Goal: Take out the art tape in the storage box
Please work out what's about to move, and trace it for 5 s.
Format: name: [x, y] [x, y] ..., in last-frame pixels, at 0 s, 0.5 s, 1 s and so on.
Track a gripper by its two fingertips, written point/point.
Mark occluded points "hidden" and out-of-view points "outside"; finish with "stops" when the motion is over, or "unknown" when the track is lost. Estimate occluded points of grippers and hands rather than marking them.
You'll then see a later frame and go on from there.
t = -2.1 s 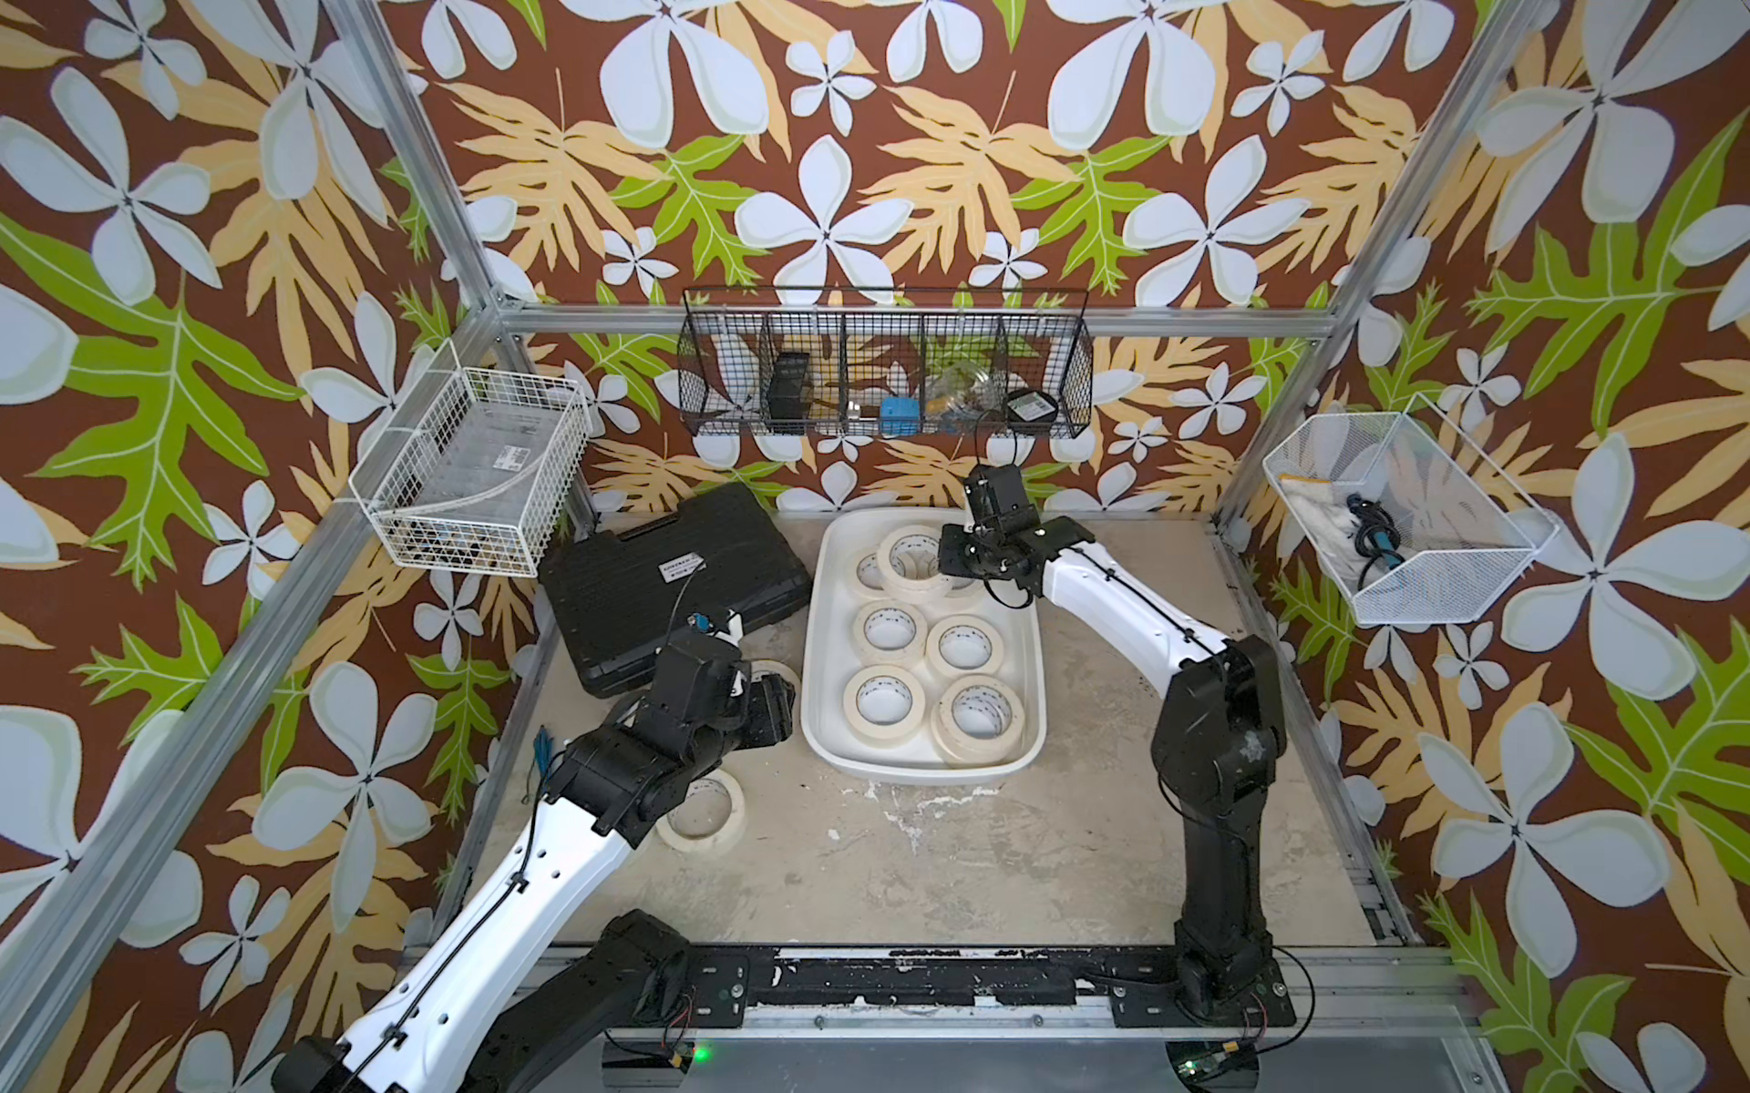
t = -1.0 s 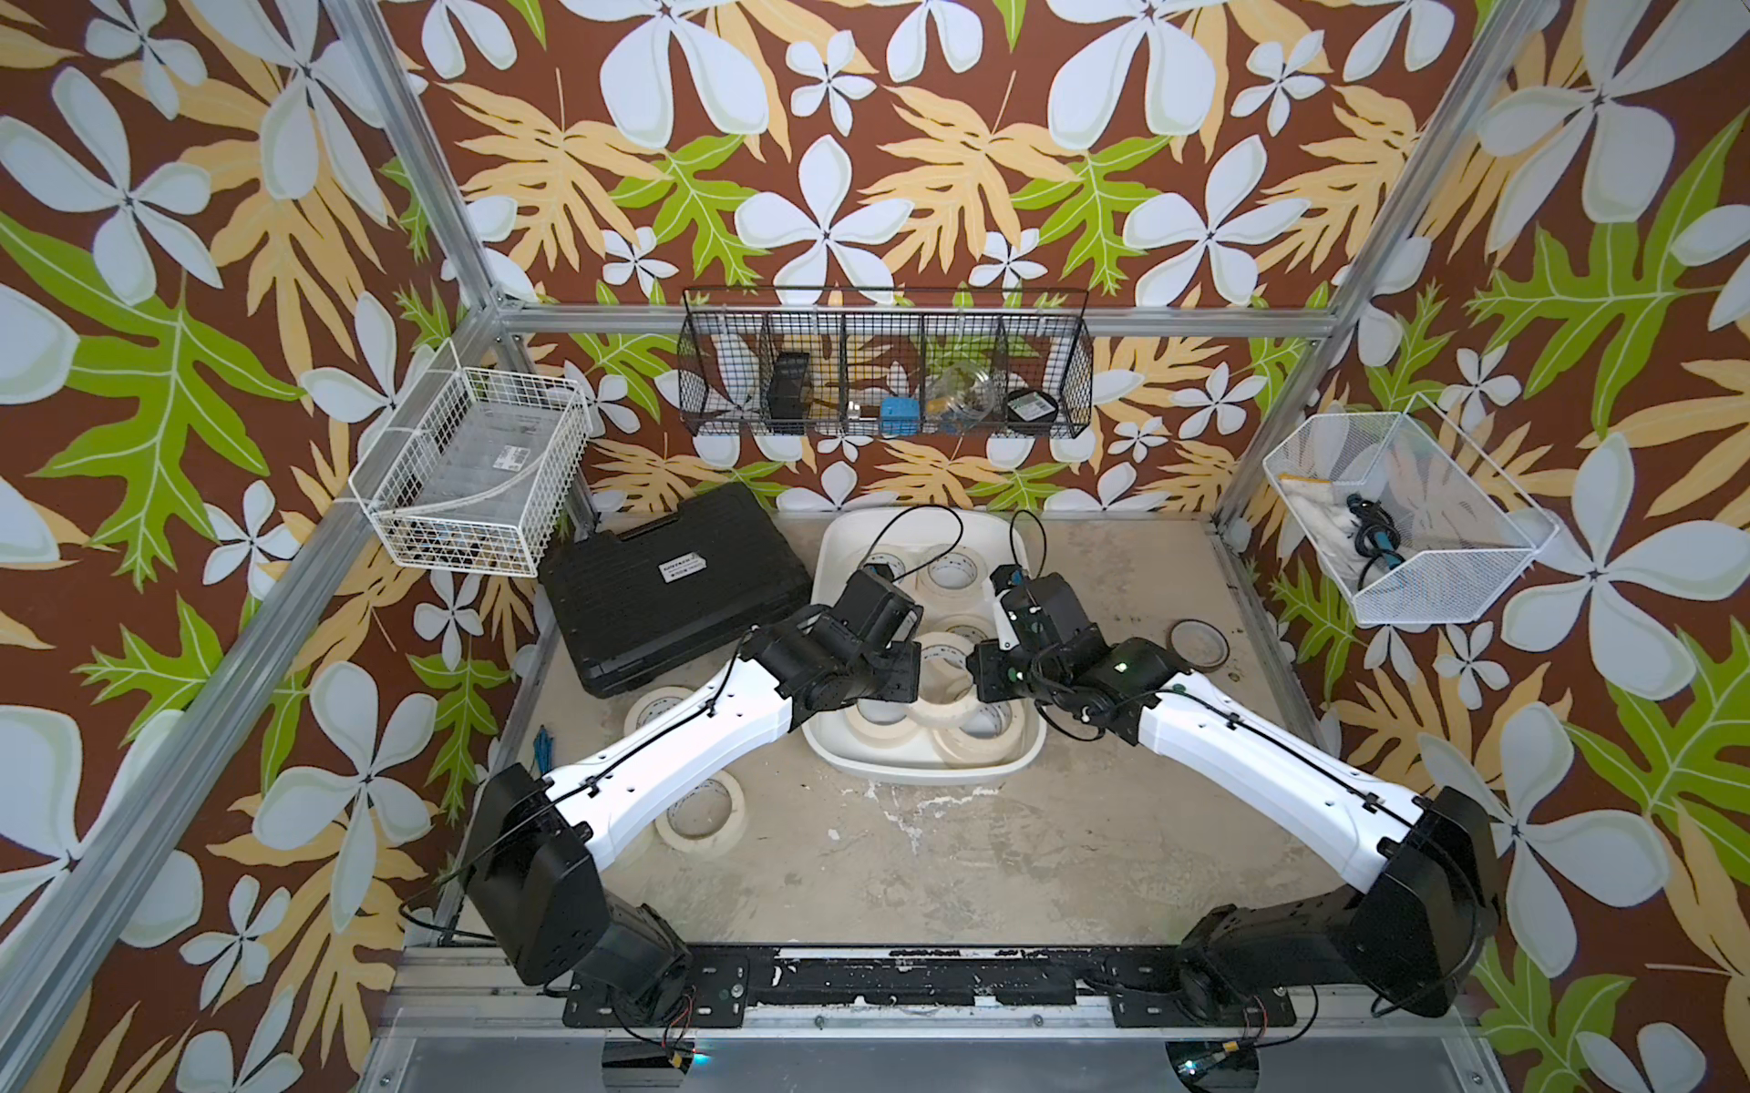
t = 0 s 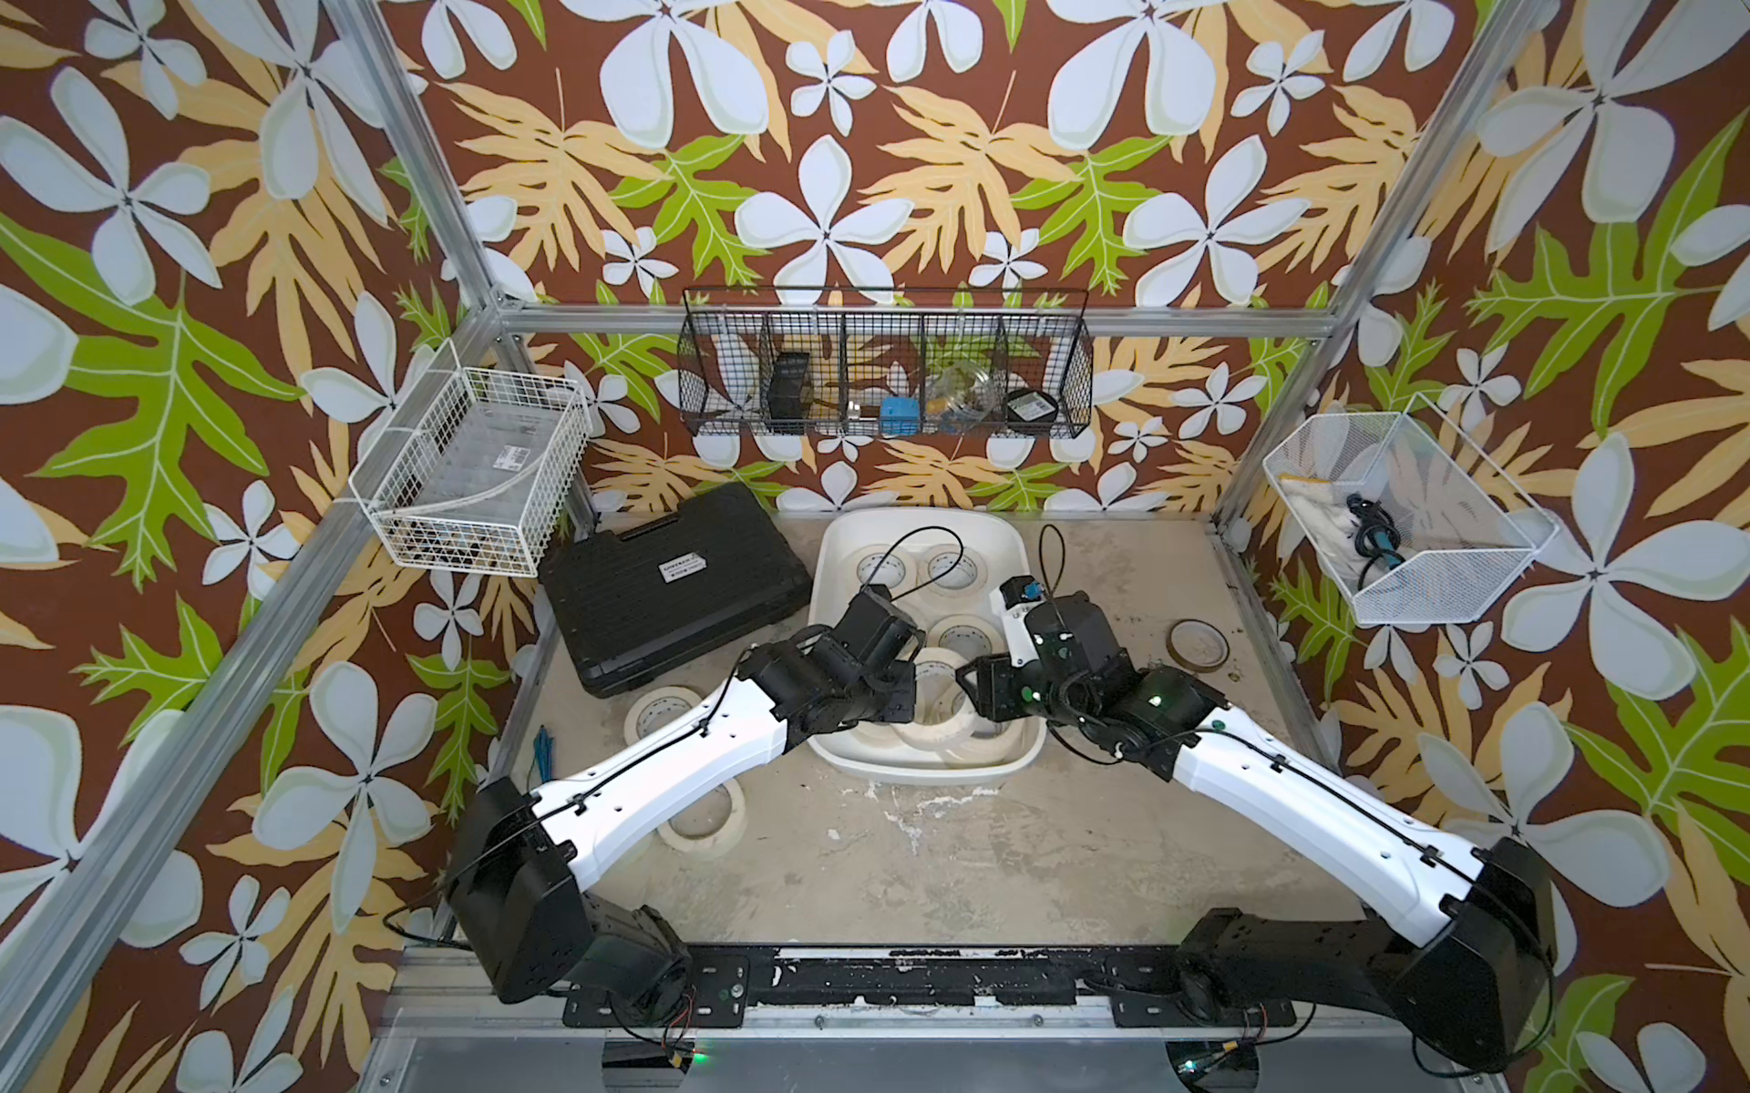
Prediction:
cream masking tape roll: [935, 700] [921, 705] [902, 719] [842, 781] [835, 802] [817, 837] [810, 835] [807, 822] stops
left gripper: [894, 702]/[908, 708] [878, 711]/[891, 715] [864, 727]/[878, 727] [807, 795]/[823, 790] [800, 818]/[816, 812] [781, 853]/[797, 848] [776, 852]/[793, 846] [776, 842]/[793, 833] [782, 833]/[796, 825] [774, 842]/[790, 833] [776, 829]/[803, 821]

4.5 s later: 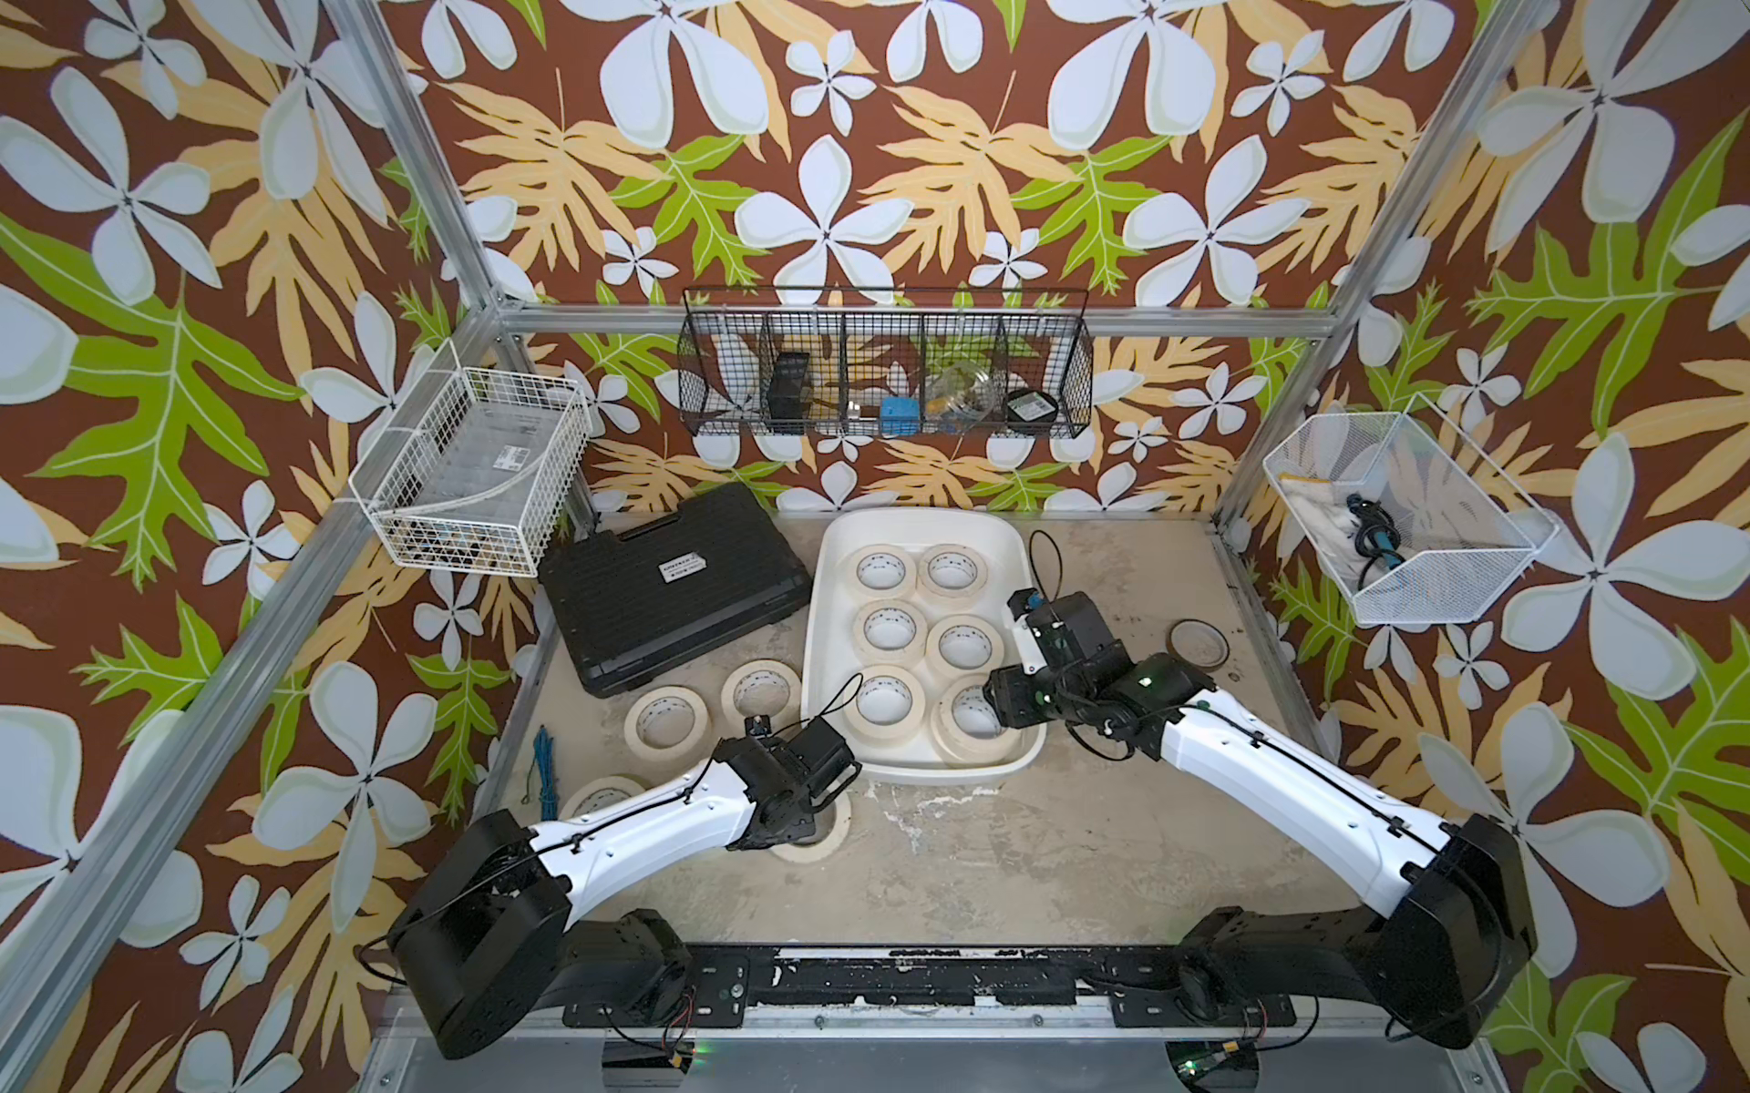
cream masking tape roll: [979, 716] [979, 716] [979, 716] [977, 715] [976, 709] [984, 699] [985, 704] [987, 716] [982, 739] [957, 797] [932, 842]
left gripper: [774, 842]/[790, 833] [776, 829]/[803, 821] [775, 803]/[809, 800] [780, 775]/[813, 778] [798, 749]/[827, 756] [865, 714]/[891, 725] [937, 713]/[964, 723] [954, 726]/[977, 731] [949, 748]/[965, 750] [921, 812]/[938, 810] [896, 860]/[913, 858]
right gripper: [982, 691]/[1001, 724] [985, 691]/[1004, 721] [986, 690]/[1005, 717] [987, 692]/[1003, 714] [994, 694]/[1008, 707] [1008, 690]/[1022, 700] [1012, 701]/[1026, 709] [1013, 701]/[1028, 714] [1014, 680]/[1034, 714] [1039, 662]/[1063, 707] [1040, 661]/[1065, 709]

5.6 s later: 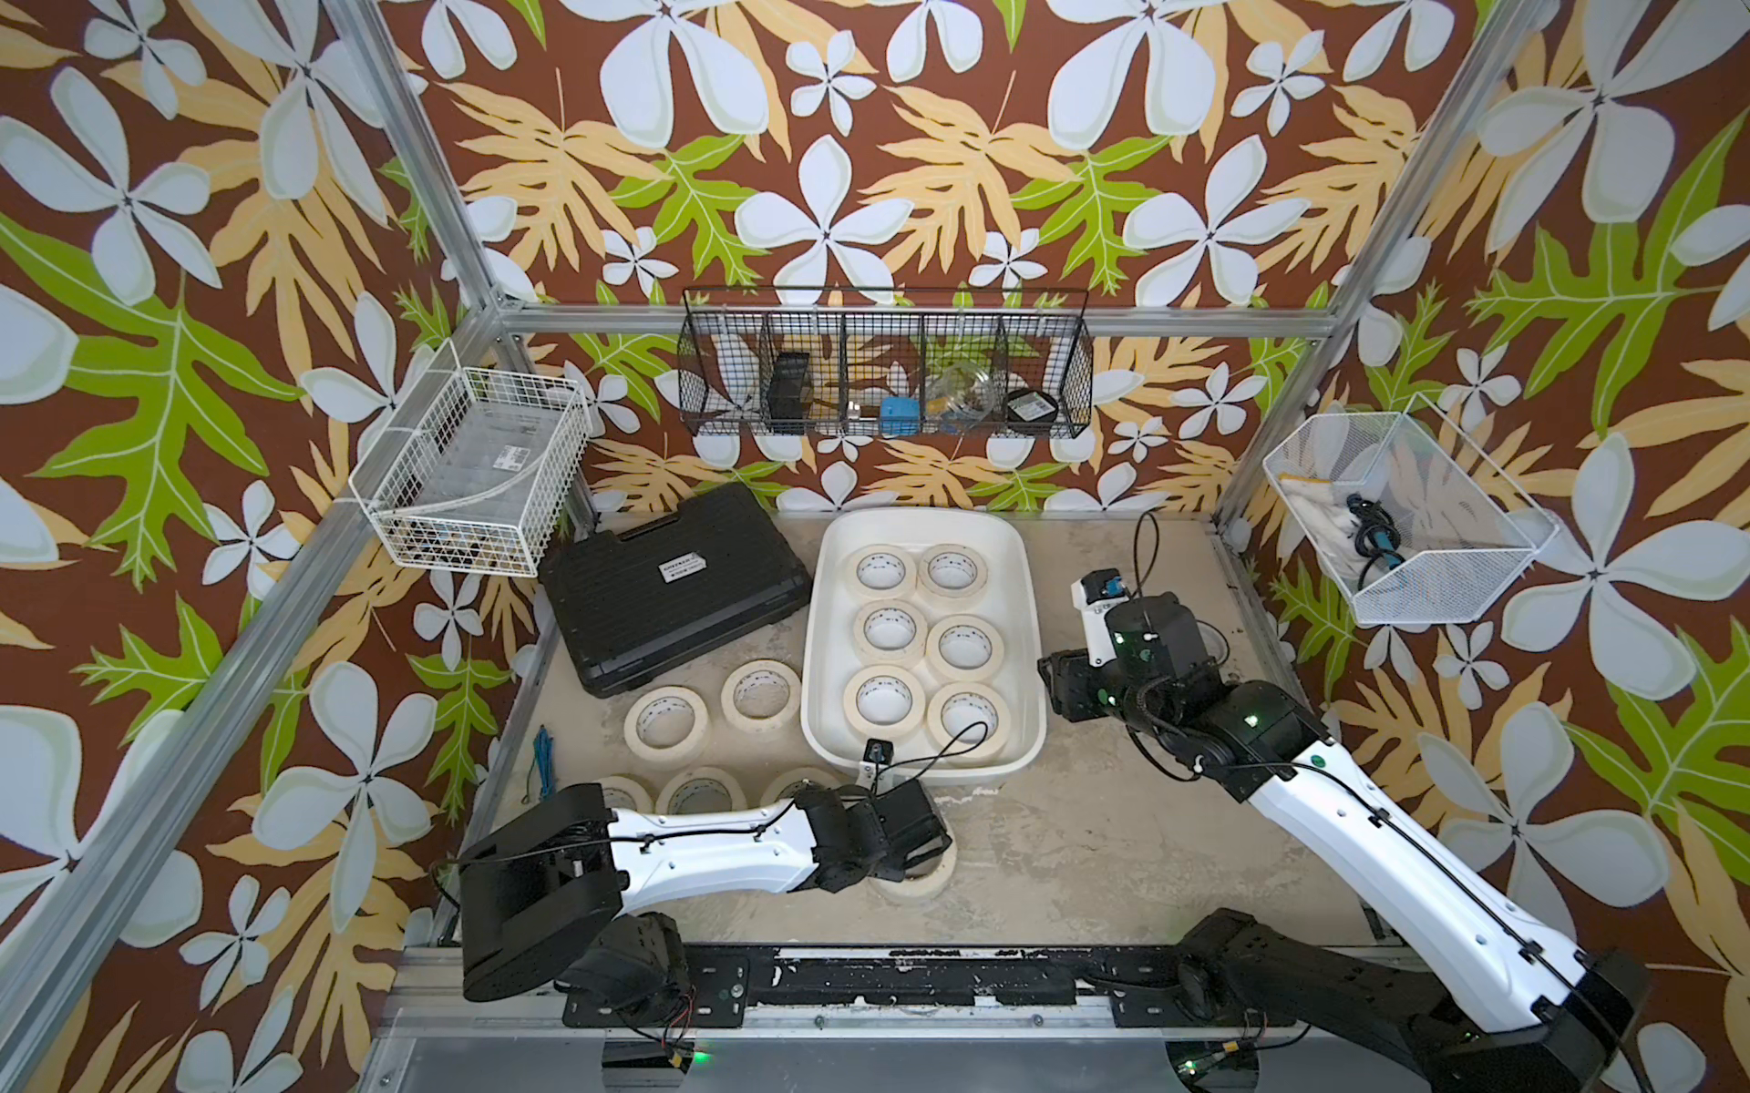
cream masking tape roll: [883, 702] [883, 702] [883, 702] [883, 702] [883, 702] [883, 702] [886, 698] [904, 686] [934, 698] [954, 702] [980, 722]
left gripper: [880, 874]/[897, 866] [878, 868]/[896, 860] [879, 861]/[907, 854] [878, 816]/[908, 814] [857, 748]/[888, 746] [845, 721]/[878, 716] [858, 720]/[874, 712] [873, 705]/[890, 700] [898, 711]/[915, 709] [902, 698]/[923, 704] [900, 691]/[925, 701]
right gripper: [1036, 664]/[1061, 713] [1034, 667]/[1058, 716] [1032, 669]/[1057, 716] [1026, 670]/[1051, 717] [1020, 677]/[1045, 721] [1014, 686]/[1042, 727] [1012, 687]/[1039, 728] [989, 681]/[1015, 718] [949, 675]/[970, 706] [975, 692]/[993, 710] [1005, 721]/[1021, 730]

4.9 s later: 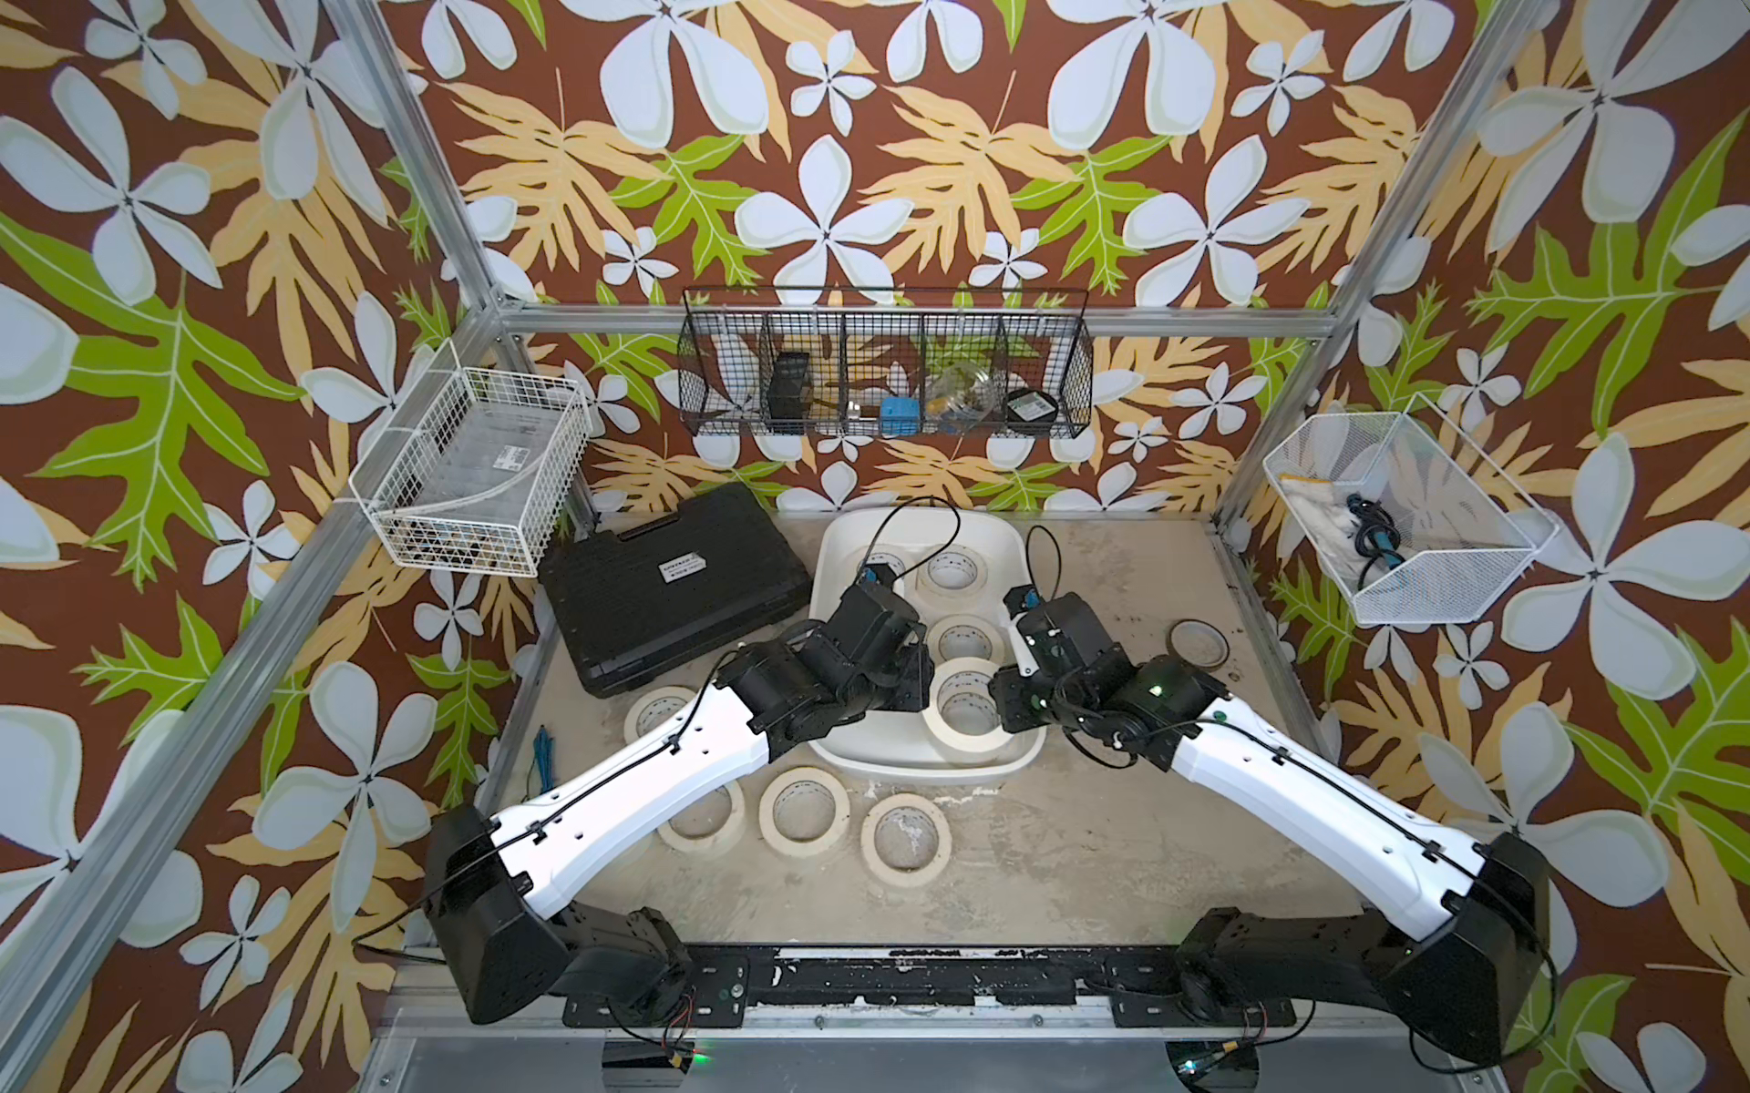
cream masking tape roll: [971, 705] [1019, 789] [1023, 825] stops
left gripper: [905, 689]/[930, 700] [879, 703]/[906, 709] [868, 716]/[896, 722] [870, 721]/[897, 727] [870, 721]/[897, 727] [875, 700]/[902, 702] [870, 665]/[901, 661] [864, 654]/[897, 644] [859, 656]/[891, 642] [864, 653]/[880, 645] [856, 656]/[872, 648]
right gripper: [995, 705]/[1012, 713] [1044, 785]/[1060, 795] [1048, 817]/[1064, 828] [1042, 828]/[1058, 839] [1034, 817]/[1053, 836] [1034, 773]/[1058, 812] [1039, 757]/[1066, 804] stops

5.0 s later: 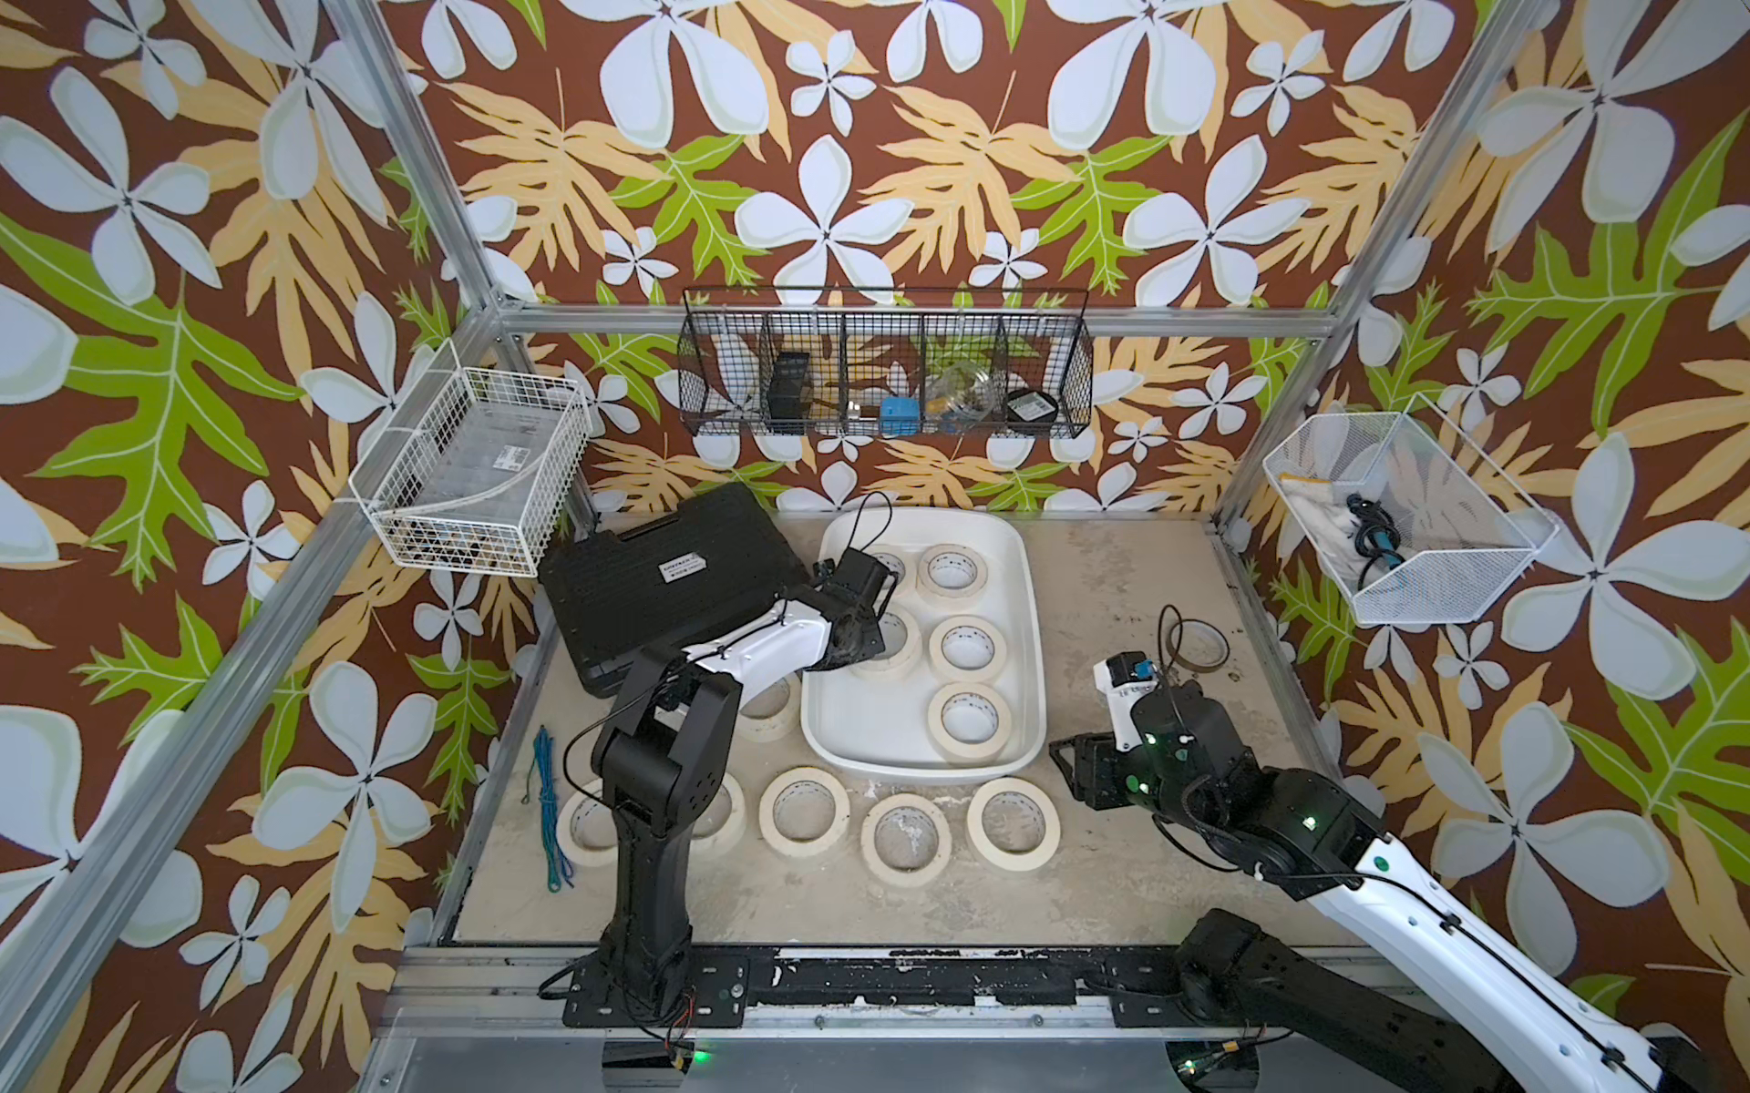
cream masking tape roll: [883, 637] [877, 653] [875, 680] [883, 702] [886, 705] [886, 705] [920, 663] [1021, 610] [1079, 597] stops
left gripper: [856, 656]/[872, 648] [847, 671]/[863, 663] [842, 697]/[859, 691] [850, 716]/[867, 713] [853, 719]/[870, 716] [853, 719]/[870, 716] [845, 680]/[869, 686] [830, 669]/[853, 681] [823, 683]/[848, 694] [823, 691]/[848, 702] [828, 697]/[853, 708]
right gripper: [1047, 749]/[1072, 798] [1017, 708]/[1042, 754] [976, 659]/[1001, 700] [913, 664]/[938, 700] [900, 680]/[922, 710] [905, 691]/[922, 705] [943, 657]/[960, 667] [1044, 606]/[1060, 613] [1101, 592]/[1116, 598] stops

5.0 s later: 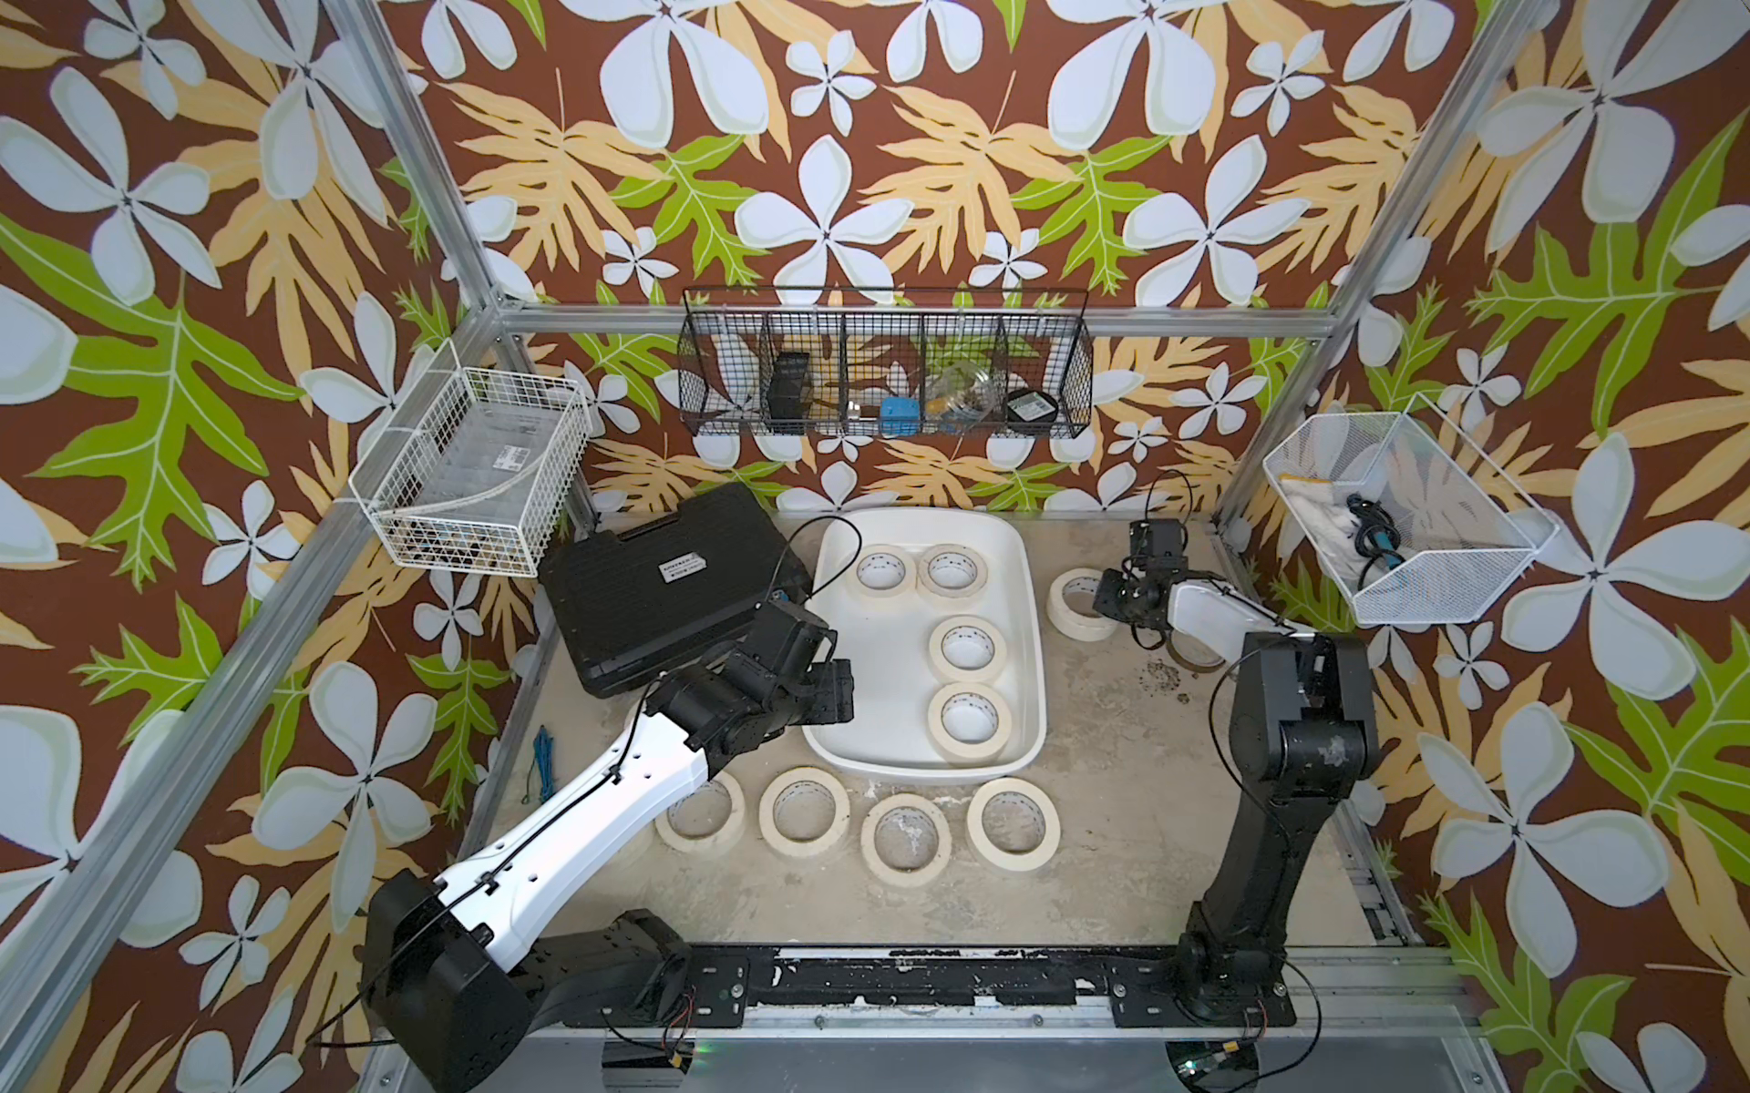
left gripper: [828, 697]/[853, 708] [834, 700]/[859, 710] [835, 697]/[859, 708] [837, 691]/[861, 702] [852, 662]/[879, 663] [867, 632]/[896, 623] [864, 608]/[896, 597] [861, 594]/[891, 580] [861, 598]/[887, 585] [865, 596]/[879, 589] [859, 596]/[872, 590]
right gripper: [1099, 598]/[1113, 607] [1069, 593]/[1083, 604] [1067, 586]/[1086, 604] [1069, 577]/[1088, 598] [1079, 593]/[1101, 623] [1089, 609]/[1113, 648] [1082, 659]/[1112, 700] [1080, 681]/[1110, 722] stops

